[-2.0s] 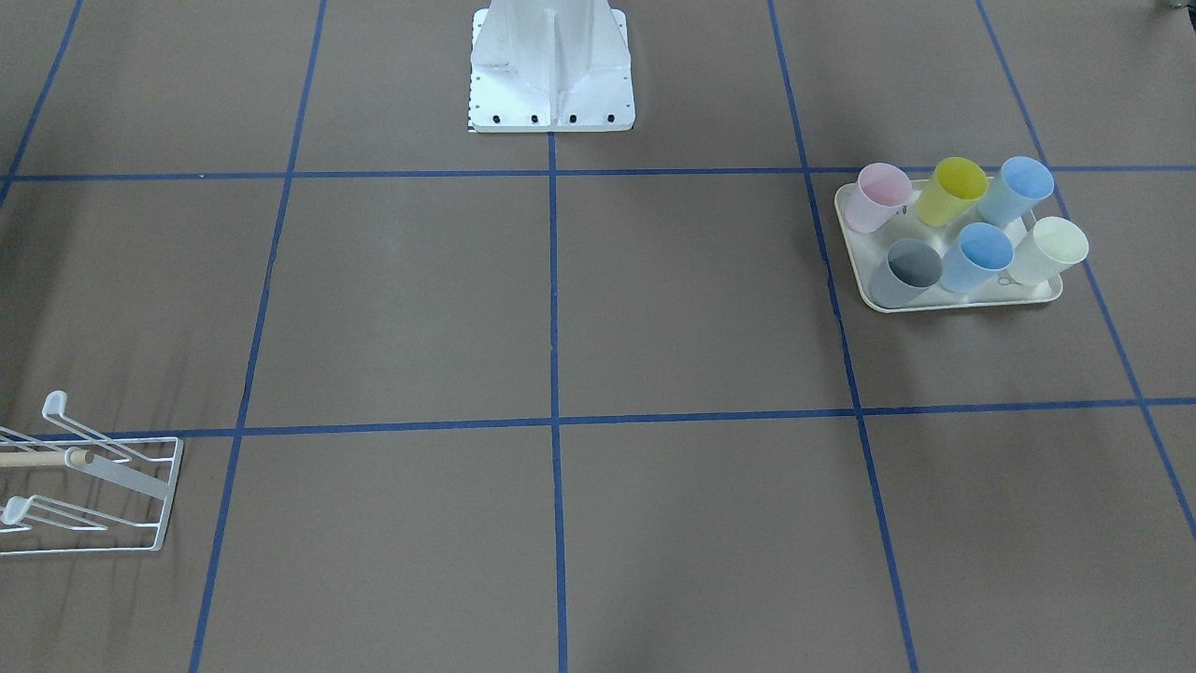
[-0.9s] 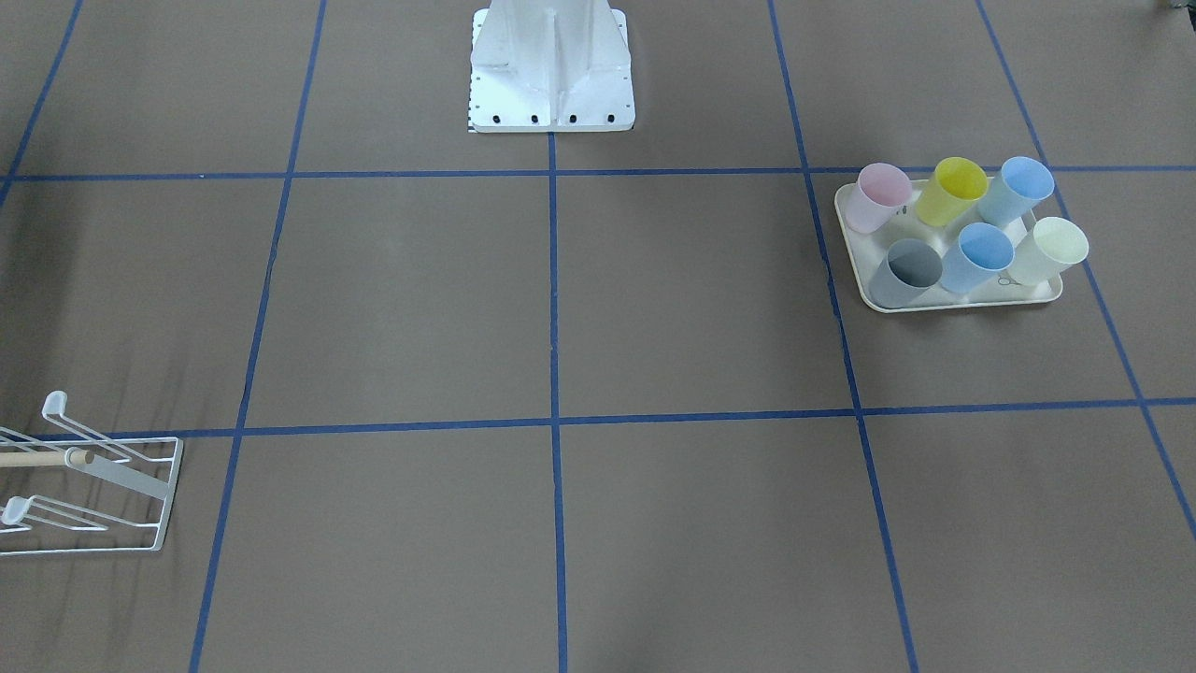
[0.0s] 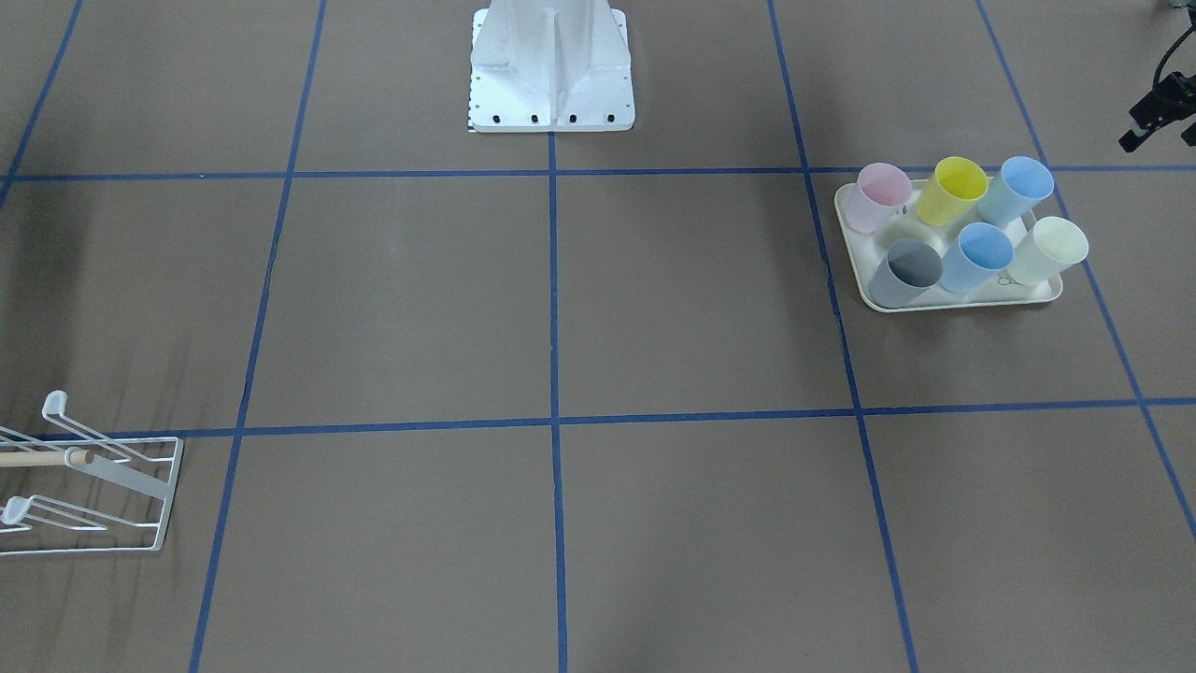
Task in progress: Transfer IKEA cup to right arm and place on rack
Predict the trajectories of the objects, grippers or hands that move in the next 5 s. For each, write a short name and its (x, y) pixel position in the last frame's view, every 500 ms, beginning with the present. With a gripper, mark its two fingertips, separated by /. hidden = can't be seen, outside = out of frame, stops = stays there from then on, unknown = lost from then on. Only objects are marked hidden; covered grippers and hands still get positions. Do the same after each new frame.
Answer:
light blue cup: (1015, 193) (1015, 193) (1015, 193) (1015, 193) (1015, 193) (1015, 193) (1015, 193) (1015, 193) (1046, 170) (1085, 146) (1124, 181)
robot's left gripper: (1182, 142)/(1125, 147) (1148, 124)/(1095, 131) (1116, 147)/(1063, 155) (1095, 173)/(1041, 180) (1073, 176)/(1025, 182) (1061, 181)/(1033, 184) (1053, 182)/(1029, 185) (1041, 185)/(1034, 185) (1050, 166)/(1049, 166) (1115, 135)/(1113, 135) (1190, 138)/(1189, 138)

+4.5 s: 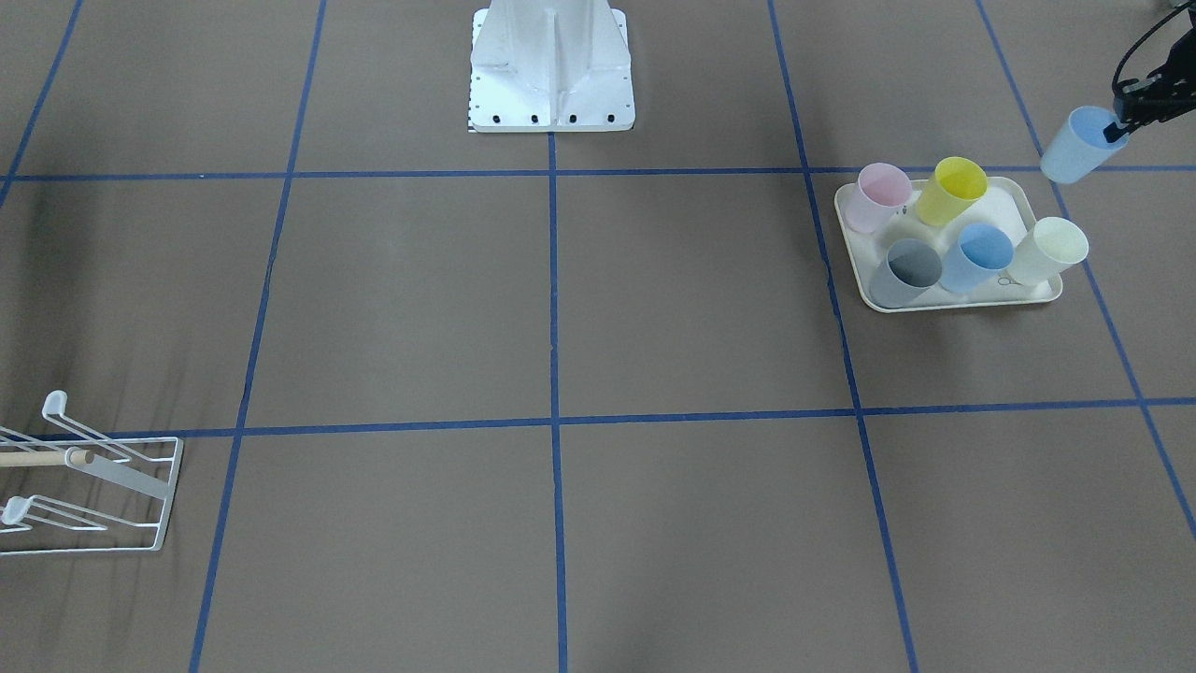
light blue cup: (1082, 144) (1122, 179) (1161, 214) (1090, 281) (928, 314) (772, 333) (739, 312) (707, 292) (693, 281) (680, 270) (664, 262)
robot's left gripper: (1110, 138)/(1109, 138) (1186, 136)/(1184, 136) outside (1121, 253)/(1120, 254) (875, 319)/(875, 320) (778, 315)/(779, 315) (735, 298)/(736, 298) (706, 280)/(707, 280) (689, 272)/(690, 272) (680, 261)/(681, 261) (667, 254)/(668, 254)
robot's right gripper: outside outside (15, 339)/outside (242, 363)/(163, 377) (402, 340)/(345, 356) (464, 307)/(426, 327) (591, 247)/(553, 273) (625, 246)/(587, 268) stops

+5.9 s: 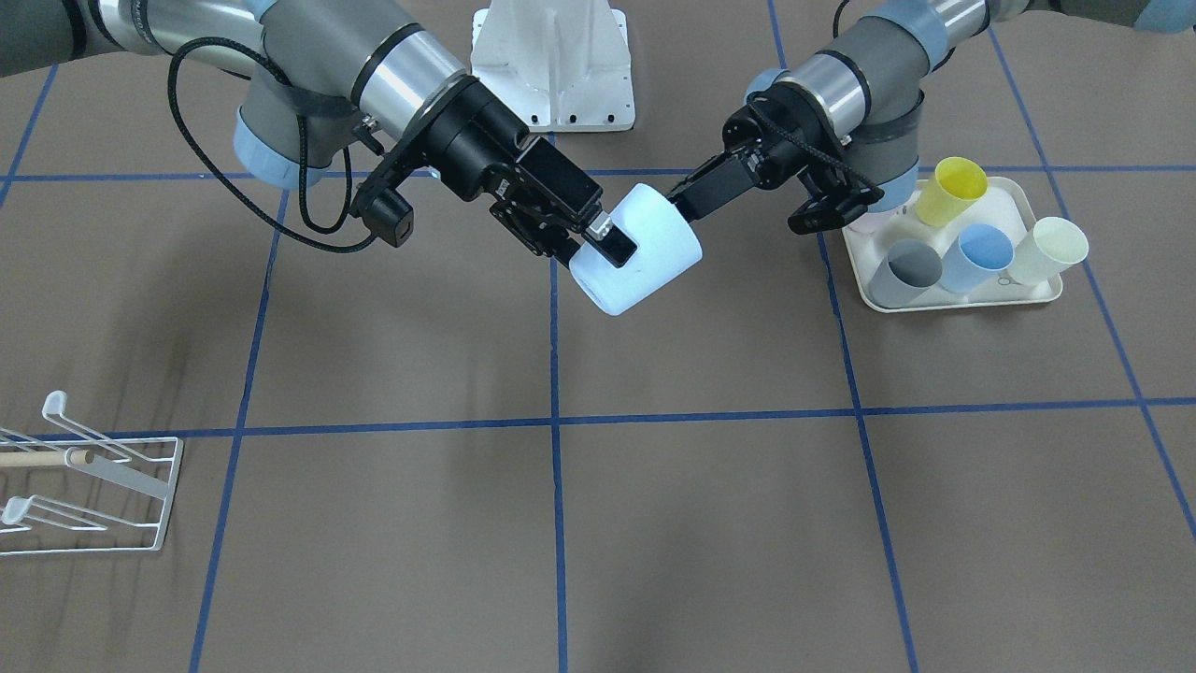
light blue cup: (635, 250) (620, 258) (606, 265) (579, 280) (433, 340) (196, 363) (15, 380) hidden hidden hidden hidden
robot's left gripper: (638, 240)/(639, 240) (626, 236)/(627, 236) (619, 230)/(632, 224) (638, 220)/(669, 204) (682, 246)/(698, 226) (825, 270)/(818, 250) (1007, 278)/(985, 262) (1080, 277)/(1048, 261) (1084, 276)/(1051, 262) (1083, 281)/(1051, 270) (1084, 283)/(1052, 274)
robot's right gripper: (627, 256)/(595, 274) (628, 260)/(596, 276) (626, 276)/(600, 287) (583, 304)/(560, 316) (443, 385)/(419, 396) (200, 414)/(150, 423) outside outside outside outside outside

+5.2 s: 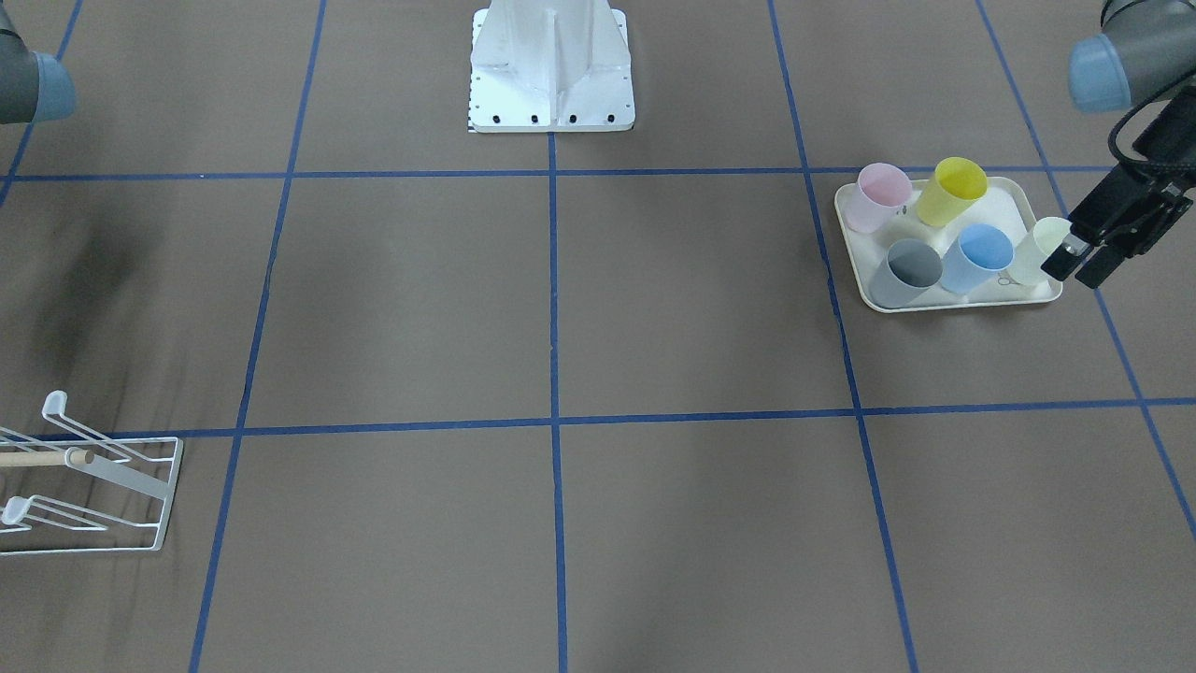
robot's left gripper: (1084, 284)/(1052, 275) (1084, 287)/(1053, 279) (1085, 287)/(1053, 280) (1085, 288)/(1053, 280) (1085, 288)/(1053, 280) (1084, 287)/(1053, 279) (1092, 283)/(1055, 275) (1096, 248)/(1051, 242) (1046, 173)/(999, 169) (1046, 150)/(995, 154) (1041, 166)/(989, 172)
robot's right gripper: outside outside outside outside outside outside outside outside (6, 291)/outside (43, 284)/outside (88, 284)/(51, 307)

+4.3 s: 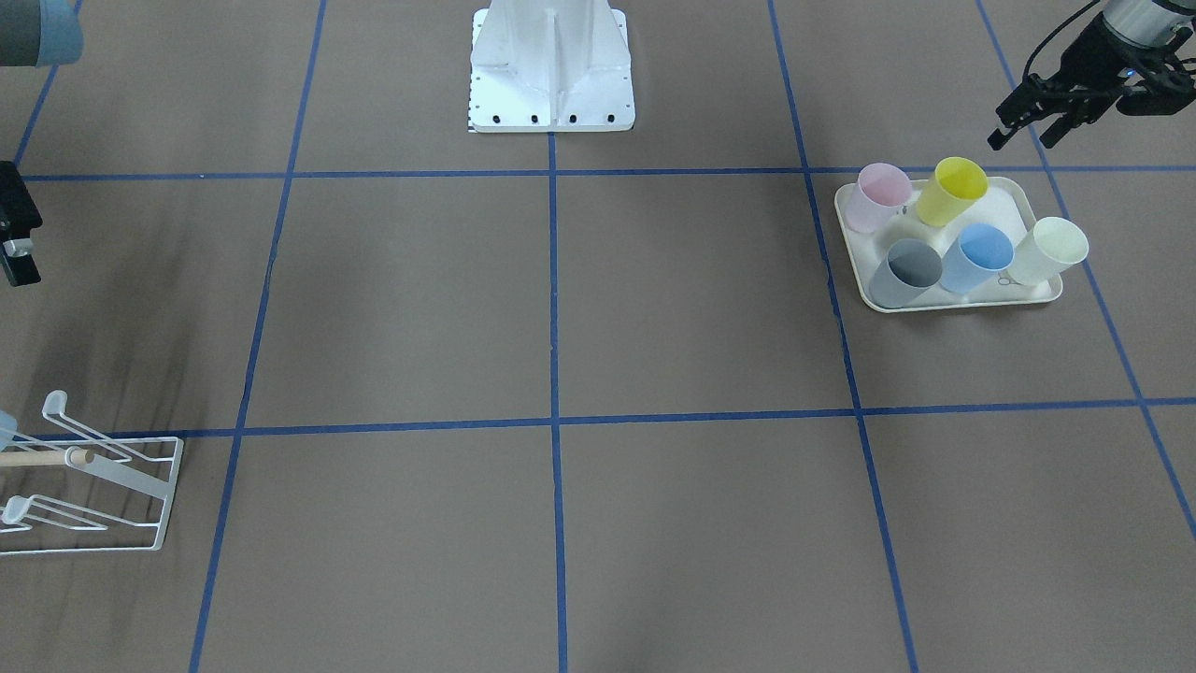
yellow cup: (949, 193) (949, 193) (949, 193) (949, 193) (949, 193) (953, 176) (958, 151) (961, 166) (964, 184) (958, 202) (844, 224)
robot's left gripper: (1041, 146)/(992, 147) (1043, 162)/(992, 168) (1035, 169)/(984, 175) (1018, 173)/(967, 178) (996, 190)/(958, 193) (984, 192)/(963, 193) (978, 152)/(977, 152) (1014, 119)/(1013, 119) (1019, 143)/(1018, 143) (985, 197)/(984, 197) (880, 234)/(880, 234)
robot's right gripper: (26, 286)/outside (73, 284)/(28, 307) (105, 282)/(75, 307) (112, 283)/(83, 307) (114, 283)/(84, 307) (117, 282)/(87, 306) (118, 283)/(88, 306) (120, 284)/(91, 308) (129, 288)/(101, 312) (167, 301)/(146, 324) (243, 289)/(231, 316)

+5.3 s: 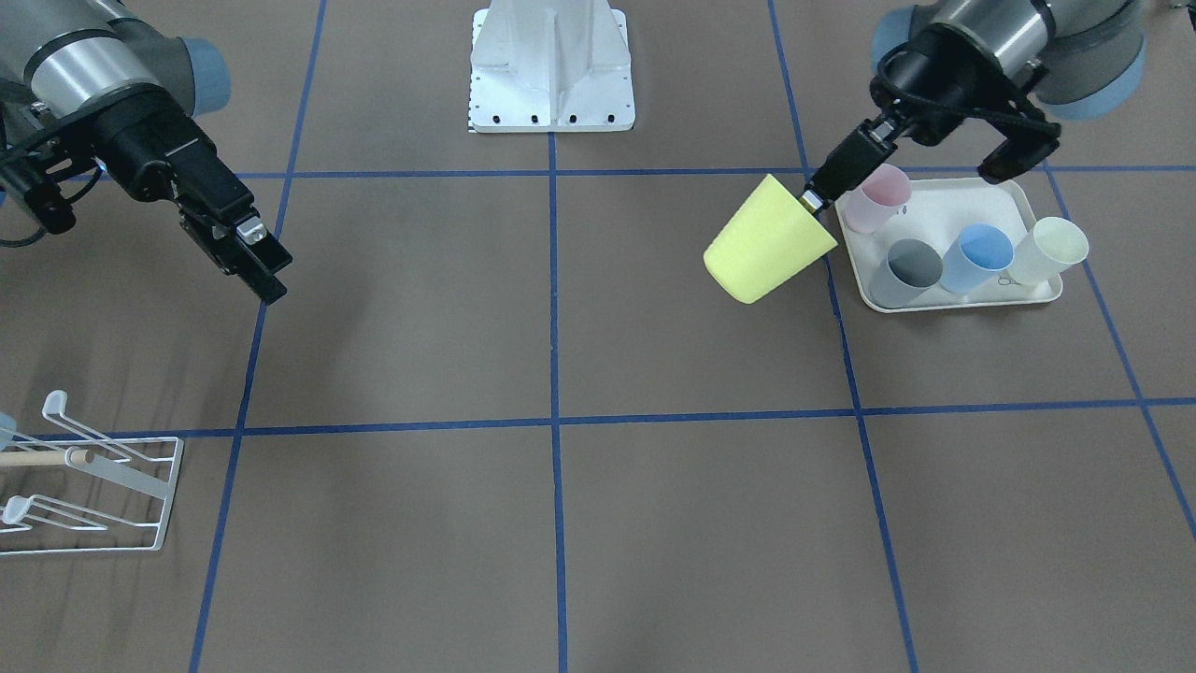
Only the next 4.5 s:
yellow cup: (768, 239) (698, 231) (628, 222) (564, 215) (548, 217) (531, 220) (516, 220) (502, 218) (489, 214) (482, 211)
robot's left gripper: (784, 233)/(784, 232) (634, 180)/(635, 179) (584, 203)/(585, 203) (570, 216)/(571, 215) (559, 220)/(560, 219) (536, 218)/(536, 218) (522, 217)/(522, 217) (513, 217)/(513, 217) (496, 211)/(496, 211) (496, 213)/(496, 212)
robot's right gripper: (285, 268)/(279, 298) (334, 236)/(337, 269) (381, 207)/(385, 244) (459, 199)/(454, 235) (476, 211)/(471, 244) (488, 226)/(482, 256) (490, 228)/(483, 257) (490, 228)/(483, 257) (489, 230)/(483, 259) (493, 239)/(487, 262)

